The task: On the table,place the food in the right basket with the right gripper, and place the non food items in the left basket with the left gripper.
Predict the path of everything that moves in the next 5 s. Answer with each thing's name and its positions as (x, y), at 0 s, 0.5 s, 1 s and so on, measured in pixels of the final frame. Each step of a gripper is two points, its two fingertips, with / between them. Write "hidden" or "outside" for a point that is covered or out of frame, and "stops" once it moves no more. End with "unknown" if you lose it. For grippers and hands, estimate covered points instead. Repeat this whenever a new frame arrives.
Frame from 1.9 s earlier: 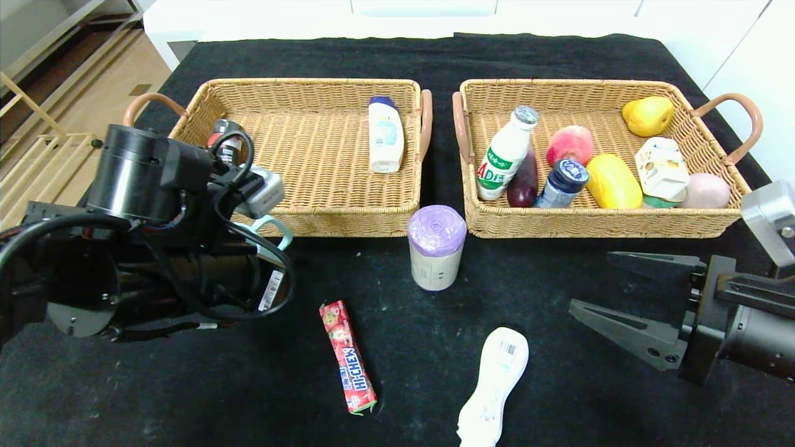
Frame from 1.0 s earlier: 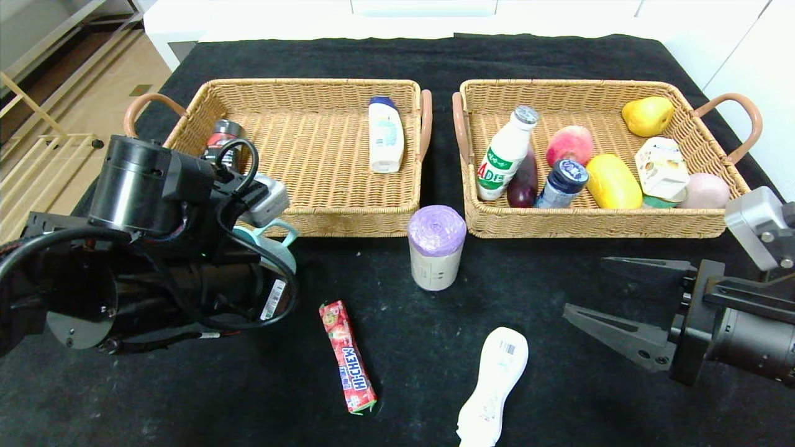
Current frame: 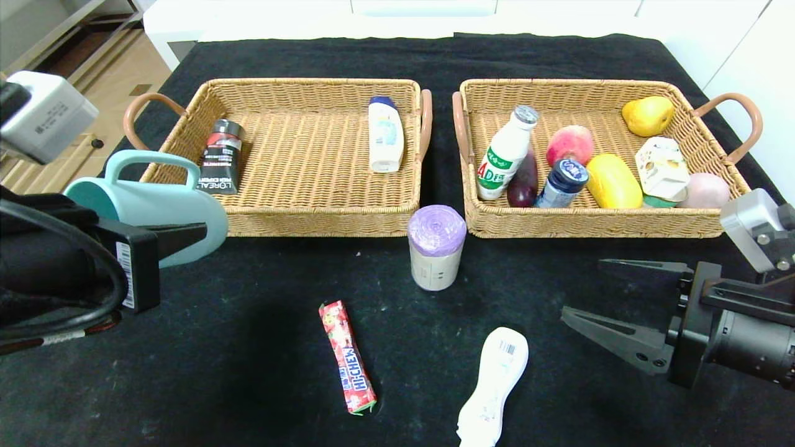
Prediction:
light blue mug: (149, 216) (182, 133) (235, 108) (275, 124) (291, 144) (293, 153) (295, 168) (296, 173) (296, 173) hidden (296, 173)
left gripper: (168, 211)/(207, 228) (202, 135)/(236, 147) (256, 107)/(284, 118) (295, 115)/(321, 127) (309, 126)/(334, 140) (313, 123)/(341, 146) (294, 144)/(326, 175) (314, 155)/(355, 186) (359, 168)/(409, 200) (408, 193)/(459, 223) (421, 215)/(475, 241)
right gripper: (562, 313)/(599, 262) (563, 308)/(601, 259) (566, 304)/(604, 255) (570, 301)/(608, 253) (573, 298)/(611, 251) (574, 298)/(611, 251) (574, 299)/(611, 252) (578, 295)/(616, 247) (587, 286)/(625, 240) (599, 273)/(638, 230) (605, 267)/(645, 225)

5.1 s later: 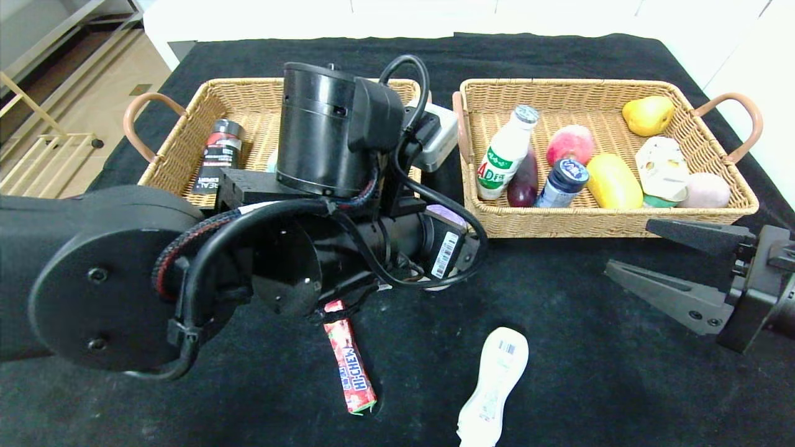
purple roll with white label: (436, 247) (436, 247) (436, 247) (436, 247) (435, 247) (434, 246) (427, 237) (382, 192) (329, 137) (311, 115) (312, 114)
left gripper: (422, 221)/(477, 246) (421, 225)/(475, 248) (421, 229)/(474, 251) (420, 232)/(472, 253) (419, 234)/(468, 254) (418, 234)/(464, 254) (412, 227)/(458, 246) (373, 175)/(416, 189) (326, 114)/(365, 124) (306, 94)/(341, 102) (305, 93)/(337, 100)
right gripper: (606, 266)/(646, 223) (610, 261)/(651, 220) (615, 256)/(656, 217) (618, 252)/(661, 214) (616, 255)/(658, 216) (614, 257)/(656, 217) (614, 257)/(656, 217) (612, 258)/(654, 219) (609, 260)/(652, 221) (605, 261)/(648, 223) (602, 262)/(645, 224)

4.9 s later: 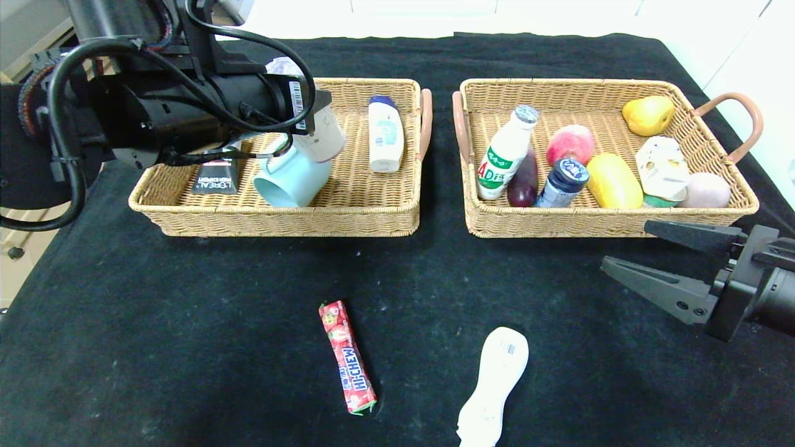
purple roll with white label: (307, 110) (328, 124) (344, 160) (379, 158) stops
left gripper: (299, 91)/(332, 97) (318, 100)/(351, 110) (325, 96)/(364, 115) (332, 99)/(371, 121) (324, 123)/(365, 151) (295, 177)/(349, 206) (326, 236)/(395, 266) (410, 310)/(477, 337) (439, 339)/(506, 365) (451, 357)/(520, 382) (463, 374)/(530, 397)
right gripper: (601, 263)/(645, 225) (604, 259)/(646, 223) (605, 258)/(648, 221) (606, 258)/(648, 221) (605, 260)/(647, 223) (603, 264)/(645, 226) (607, 259)/(650, 222) (628, 243)/(673, 204) (647, 226)/(694, 189) (665, 209)/(713, 176) (681, 194)/(729, 165)

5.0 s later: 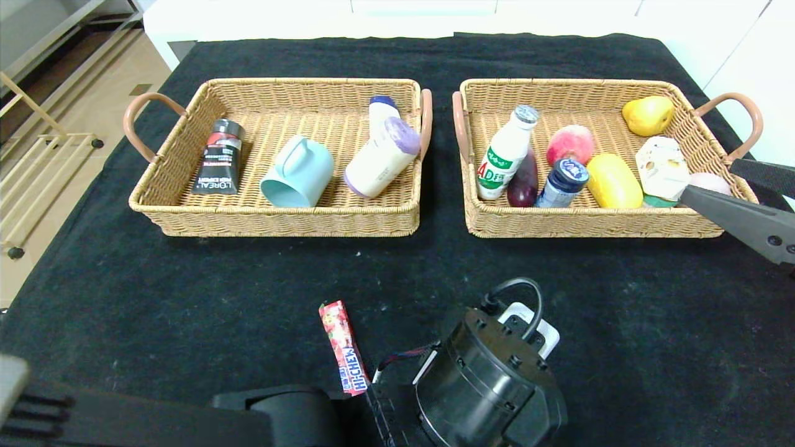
white contoured bottle: hidden hidden hidden (493, 355) (421, 271) (310, 185) (272, 153) (273, 145) (274, 136) stops
left gripper: (463, 374)/(530, 397) (478, 383)/(513, 395) (479, 385)/(512, 396) (474, 361)/(509, 369) (405, 272)/(443, 279) (296, 184)/(335, 192) (252, 143)/(289, 154) (244, 123)/(280, 138) (236, 102)/(271, 121) (227, 111)/(270, 132) (198, 168)/(255, 189)
right gripper: (681, 194)/(729, 165) (679, 195)/(728, 167) (676, 200)/(724, 170) (672, 203)/(720, 173) (663, 211)/(711, 179) (657, 216)/(704, 184) (653, 218)/(701, 186) (652, 219)/(699, 186) (650, 220)/(697, 187) (639, 235)/(685, 202) (614, 261)/(661, 224)

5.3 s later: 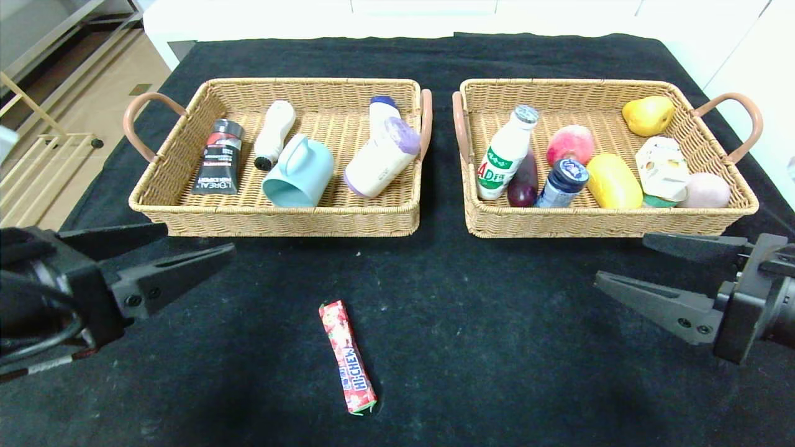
red Hi-Chew candy pack: (348, 356) (348, 356) (348, 356) (348, 356) (348, 356) (348, 356) (350, 353) (393, 316) (483, 246) (572, 177) (589, 168)
left gripper: (168, 228)/(235, 247) (146, 232)/(214, 256) (131, 226)/(200, 252) (118, 218)/(189, 245) (115, 215)/(186, 243) (117, 217)/(188, 244) (121, 219)/(191, 246) (126, 222)/(195, 249) (132, 225)/(201, 254) (138, 229)/(207, 259) (140, 230)/(209, 261)
right gripper: (594, 279)/(642, 238) (475, 314)/(541, 262) (366, 337)/(431, 304) (329, 359)/(401, 336) (322, 368)/(392, 346) (334, 368)/(378, 352) (345, 364)/(368, 355) (387, 328)/(410, 320) (474, 258)/(497, 251) (560, 188)/(584, 181) (580, 166)/(607, 161)

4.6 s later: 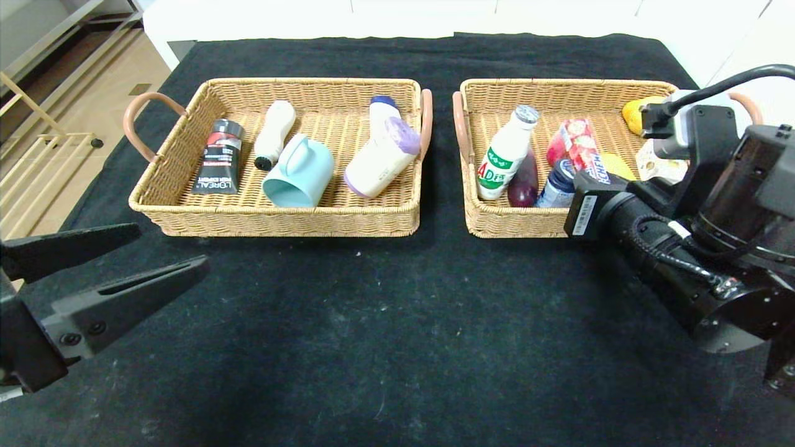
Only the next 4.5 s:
red Hi-Chew candy pack: (590, 163) (588, 170) (586, 177) stops
left gripper: (139, 230)/(209, 260) (140, 230)/(209, 261) (142, 231)/(210, 262) (131, 231)/(198, 265) (57, 247)/(123, 286) outside outside outside outside outside
right gripper: (578, 174)/(601, 168) (581, 164)/(608, 159) (584, 153)/(615, 151) (591, 145)/(630, 143) (632, 145)/(676, 137) outside outside outside outside outside

